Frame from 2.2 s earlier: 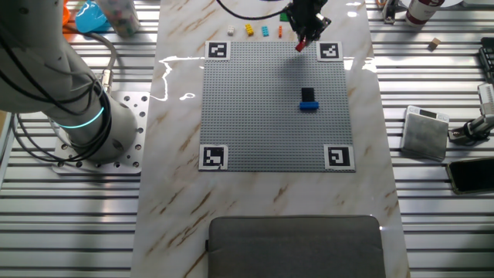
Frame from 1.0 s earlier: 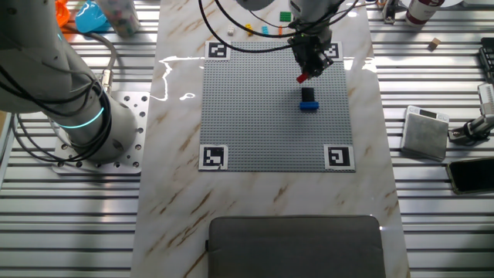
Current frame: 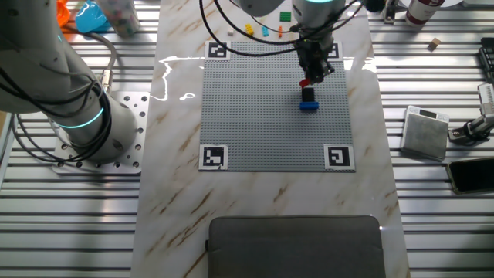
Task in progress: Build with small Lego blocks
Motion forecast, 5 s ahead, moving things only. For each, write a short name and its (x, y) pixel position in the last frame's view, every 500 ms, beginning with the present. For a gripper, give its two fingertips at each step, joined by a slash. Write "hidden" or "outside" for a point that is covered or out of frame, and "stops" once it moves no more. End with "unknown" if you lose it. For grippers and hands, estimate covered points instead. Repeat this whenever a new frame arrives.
red Lego brick: (308, 81) (310, 86) (311, 90) stops
gripper: (310, 77)/(313, 81) (313, 83)/(314, 87) (315, 87)/(316, 91) (314, 87)/(315, 92) (314, 88)/(315, 92) (315, 89)/(315, 93) (315, 89)/(315, 93) (315, 89)/(315, 93) (315, 89)/(315, 93) (314, 86)/(317, 96) (312, 81)/(318, 92)

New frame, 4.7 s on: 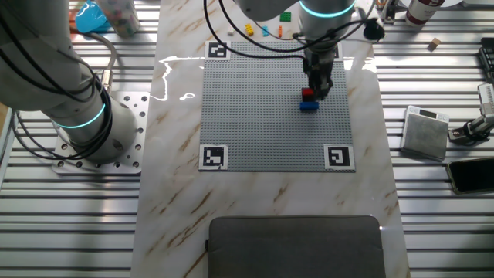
gripper: (314, 84)/(318, 96) (311, 80)/(317, 89) (311, 77)/(311, 77) (302, 64)/(302, 64) (300, 62)/(300, 62) (302, 67)/(302, 67) (308, 86)/(308, 86) (310, 94)/(310, 94) stops

